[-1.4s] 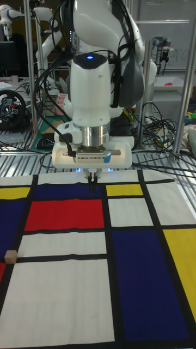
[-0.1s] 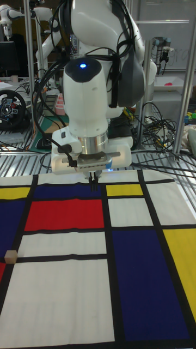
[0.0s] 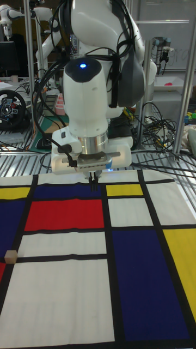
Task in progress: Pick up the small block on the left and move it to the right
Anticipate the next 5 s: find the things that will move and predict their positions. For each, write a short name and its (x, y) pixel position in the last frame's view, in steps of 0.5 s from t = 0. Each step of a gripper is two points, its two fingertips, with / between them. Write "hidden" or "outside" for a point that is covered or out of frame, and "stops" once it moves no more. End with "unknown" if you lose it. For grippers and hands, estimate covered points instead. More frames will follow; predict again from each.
robot gripper: (93, 191)/(96, 191) (89, 194)/(93, 193) (86, 196)/(90, 196) (79, 199)/(83, 198) (60, 202)/(64, 202) (48, 204)/(52, 203) (40, 204)/(44, 204) (43, 205)/(46, 205) (46, 206)/(50, 206) (45, 208)/(49, 208) (41, 213)/(46, 212)

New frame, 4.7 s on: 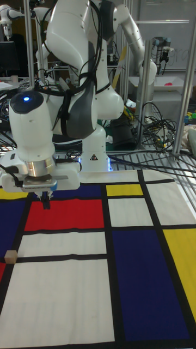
robot gripper: (45, 209)/(49, 209) (38, 215)/(45, 214) (31, 221)/(41, 220) (24, 227)/(36, 225) (17, 233)/(32, 231) (10, 238)/(28, 236) (3, 244)/(24, 242) (0, 240)/(24, 237) (0, 231)/(27, 228) (1, 240)/(29, 238) (1, 248)/(30, 246)

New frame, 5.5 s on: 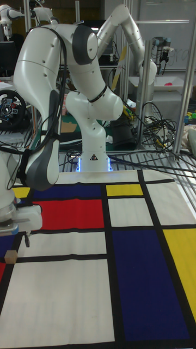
robot gripper: (0, 249)/(28, 247) (0, 250)/(27, 248) (0, 252)/(26, 249) (0, 254)/(25, 251) (0, 256)/(25, 253) (0, 256)/(25, 254) (0, 256)/(25, 254) (0, 257)/(26, 254) (0, 258)/(26, 255) (0, 259)/(26, 256) (0, 259)/(24, 257)

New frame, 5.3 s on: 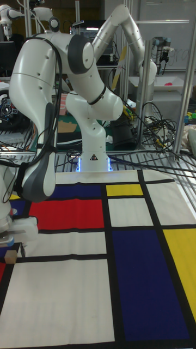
small wooden block: (11, 257) (11, 257) (11, 257) (10, 257) (9, 257) (10, 257) (20, 255) (29, 252) (46, 247) (64, 242) (71, 243)
robot gripper: (0, 259)/(24, 257) (0, 260)/(22, 257) (0, 259)/(17, 258) (1, 259)/(15, 258) (2, 259)/(14, 258) (4, 259)/(15, 258) (13, 257)/(25, 256) (23, 255)/(34, 254) (41, 250)/(52, 249) (59, 244)/(70, 243) (66, 246)/(77, 245)

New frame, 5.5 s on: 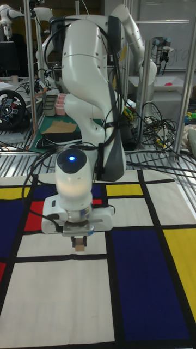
small wooden block: (80, 245) (86, 244) (95, 243) (97, 245) (100, 247) (103, 248) (103, 249) (104, 250) stops
robot gripper: (74, 247)/(85, 247) (81, 247)/(92, 246) (90, 246)/(100, 245) (92, 247)/(103, 247) (95, 249)/(106, 248) (97, 250)/(108, 250) (98, 251)/(109, 251) (98, 252)/(109, 251) stops

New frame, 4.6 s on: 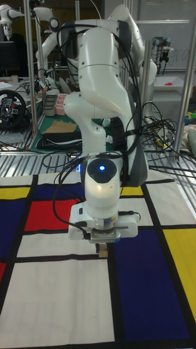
robot gripper: (98, 253)/(109, 252) (98, 253)/(109, 252) (98, 253)/(109, 252) (98, 253)/(109, 253) (97, 253)/(110, 253) (96, 253)/(110, 253) (95, 253)/(111, 253) (91, 253)/(116, 252) (88, 251)/(118, 250) (80, 244)/(110, 243) (67, 234)/(97, 233)

